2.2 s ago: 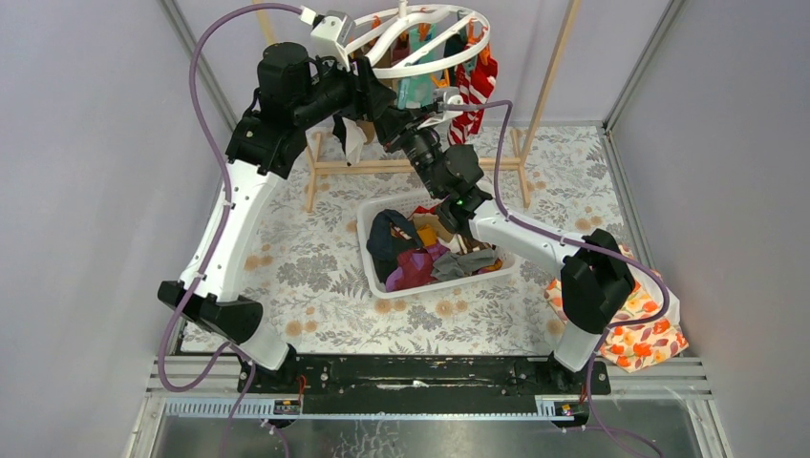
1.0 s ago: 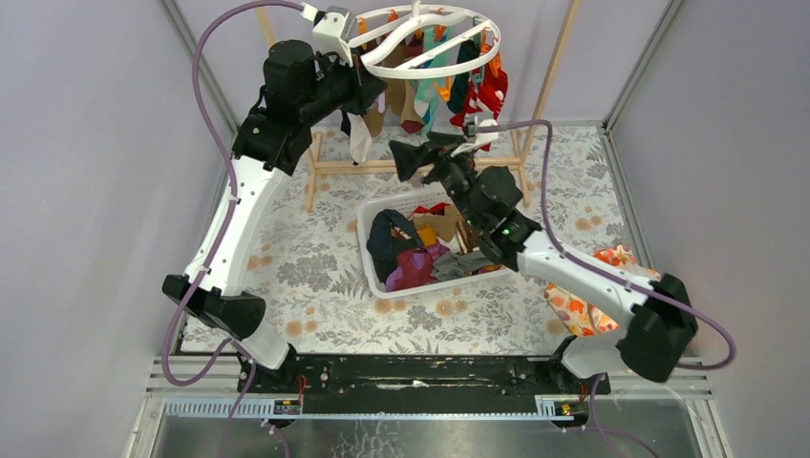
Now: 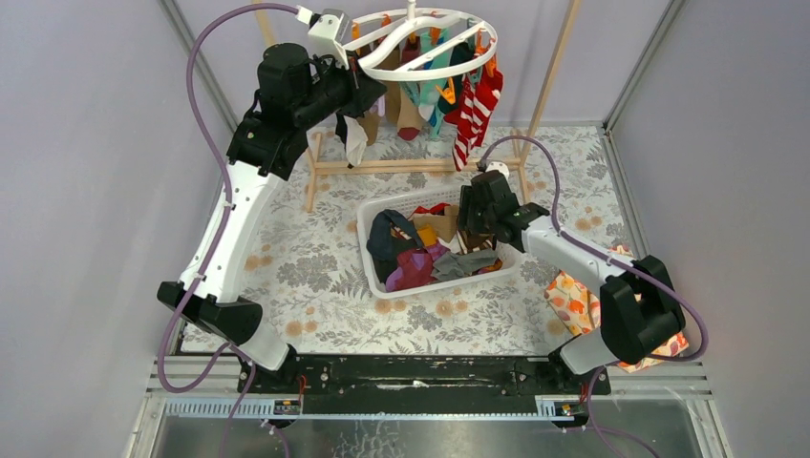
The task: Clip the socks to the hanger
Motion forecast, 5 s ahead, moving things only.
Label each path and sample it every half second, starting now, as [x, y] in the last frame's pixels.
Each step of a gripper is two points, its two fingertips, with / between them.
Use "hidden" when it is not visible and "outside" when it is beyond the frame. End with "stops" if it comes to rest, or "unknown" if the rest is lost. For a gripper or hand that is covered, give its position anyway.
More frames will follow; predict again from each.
brown striped sock: [472, 239] [472, 239] [472, 239] [472, 239] [471, 239] [470, 240] [470, 240] [469, 240] [460, 232] [448, 218] [441, 210]
robot's right gripper: [458, 220]/[479, 222] [458, 220]/[458, 220] [449, 208]/[469, 210] [461, 231]/[462, 231] [457, 196]/[460, 196] [447, 235]/[465, 233] [458, 229]/[465, 228] [463, 230]/[463, 230] [458, 191]/[458, 191] [443, 188]/[443, 188] [449, 160]/[449, 160]

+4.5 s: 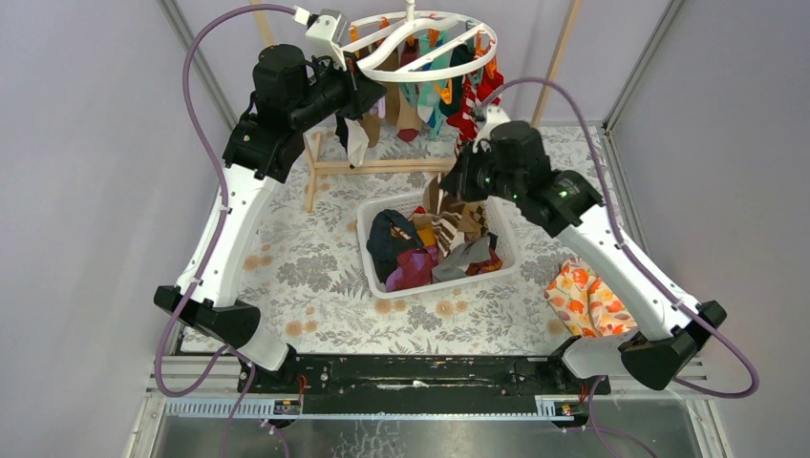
brown striped sock: [446, 215] [441, 209] [433, 209] [414, 236] [400, 256] [401, 251] [401, 251] [400, 242] [397, 227] [394, 212] [393, 198]
robot's right gripper: [442, 184]/[442, 184] [448, 162]/[448, 162] [435, 162]/[435, 162] [403, 250]/[409, 248] [415, 214]/[440, 217] [422, 195]/[445, 206] [426, 199]/[441, 208] [432, 199]/[432, 199] [414, 166]/[414, 166] [385, 165]/[385, 165] [391, 142]/[391, 142]

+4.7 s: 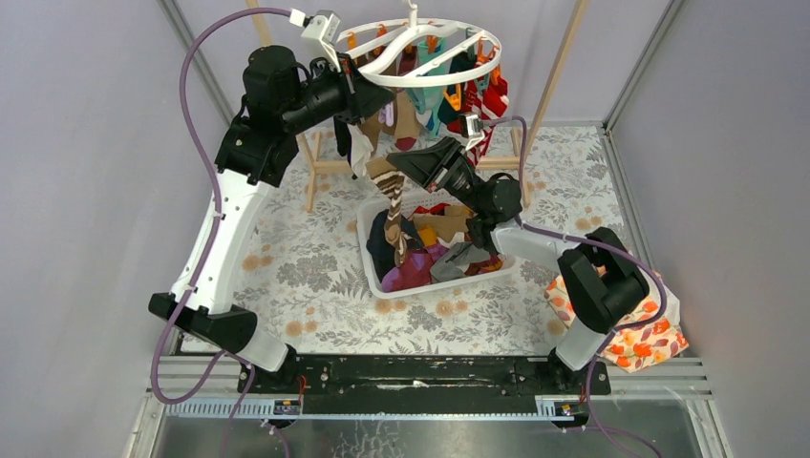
brown striped sock: [392, 205] [393, 192] [394, 180] [395, 173] [395, 168] [397, 162] [397, 156] [392, 149] [388, 145] [385, 135] [385, 135]
robot's left gripper: [392, 94]/[393, 94] [394, 95]/[395, 95] [393, 95]/[394, 95] [393, 96]/[394, 96] [394, 95]/[394, 95] [390, 93]/[399, 95] [371, 111]/[399, 120] [388, 164]/[413, 172] [381, 164]/[388, 166] [375, 163]/[375, 163] [378, 164]/[378, 164]
robot's right gripper: [388, 154]/[388, 154] [395, 134]/[395, 134] [398, 122]/[398, 122] [398, 115]/[398, 115] [400, 108]/[400, 108] [400, 104]/[400, 104] [402, 102]/[400, 102] [389, 106]/[387, 106] [382, 110]/[380, 111] [406, 130]/[407, 131] [413, 112]/[425, 108]

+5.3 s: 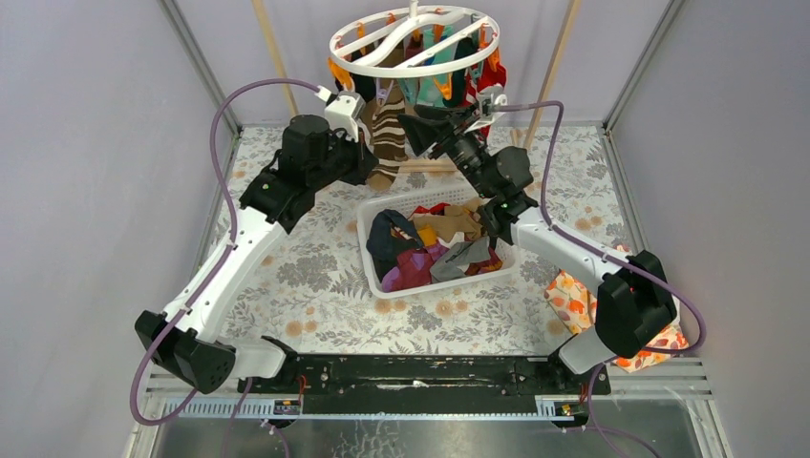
brown striped sock: [386, 137] [385, 147] [386, 142] [381, 141] [380, 142] [378, 139] [380, 143] [372, 144] [375, 150] [371, 146] [367, 141]
robot's left gripper: [378, 161]/[378, 161] [379, 159]/[379, 159] [379, 151]/[379, 151] [381, 122]/[400, 127] [399, 100]/[418, 102] [389, 96]/[409, 96] [381, 91]/[405, 92] [380, 86]/[403, 84] [386, 83]/[406, 81] [397, 83]/[402, 82] [392, 78]/[396, 78]
robot's right gripper: [399, 113]/[415, 105] [399, 95]/[418, 87] [405, 98]/[410, 95] [401, 103]/[405, 101] [396, 106]/[400, 104] [397, 107]/[402, 105] [396, 107]/[401, 105] [394, 106]/[399, 105] [393, 105]/[398, 103] [389, 107]/[402, 102] [410, 156]/[447, 145]

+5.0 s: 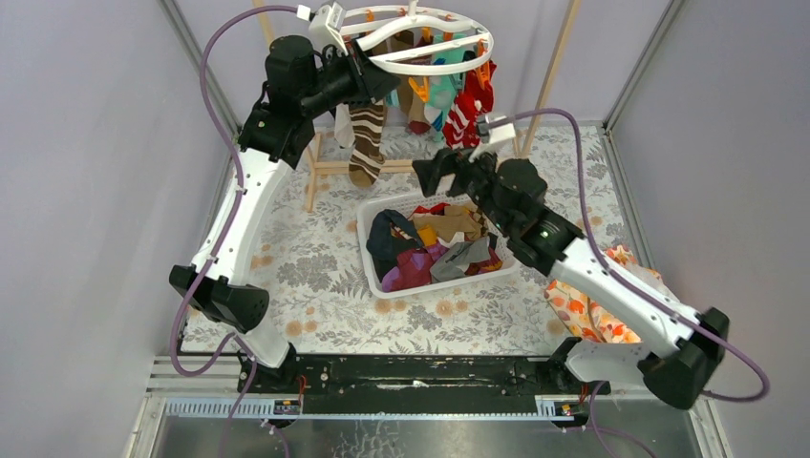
maroon sock with orange cuff: [419, 261] [419, 261] [419, 261] [417, 252] [420, 241] [422, 243] [423, 245] stops
robot's right gripper: [414, 161]/[452, 151] [433, 231]/[464, 224] [424, 237]/[442, 235] [425, 225]/[425, 225] [429, 183]/[429, 183] [427, 179]/[427, 179] [393, 218]/[401, 216] [383, 217]/[399, 212] [384, 218]/[397, 213] [385, 229]/[395, 227] [380, 229]/[391, 229]

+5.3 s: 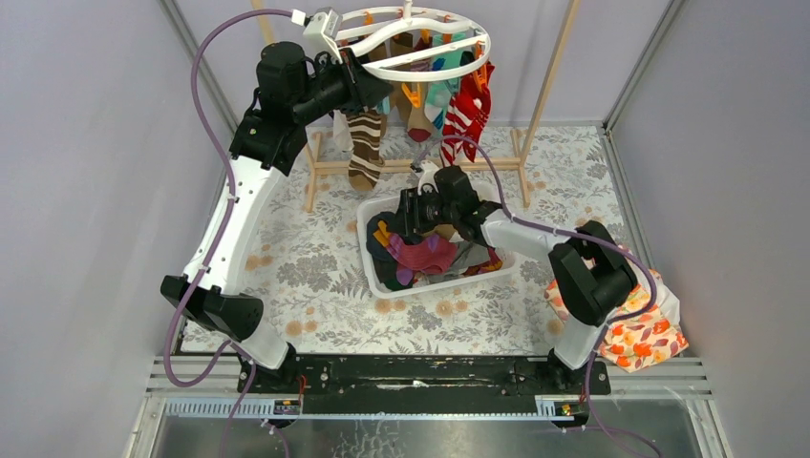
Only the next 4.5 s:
maroon sock with orange cuff: [419, 249] [419, 249] [419, 249] [419, 249] [419, 243] [419, 219] [413, 197] [406, 175] [404, 170] [404, 167]
robot's right gripper: [387, 228]/[400, 224] [392, 238]/[406, 233] [384, 242]/[396, 237] [383, 233]/[387, 231] [396, 221]/[396, 221] [406, 188]/[406, 188] [401, 148]/[401, 148] [400, 133]/[400, 133] stops

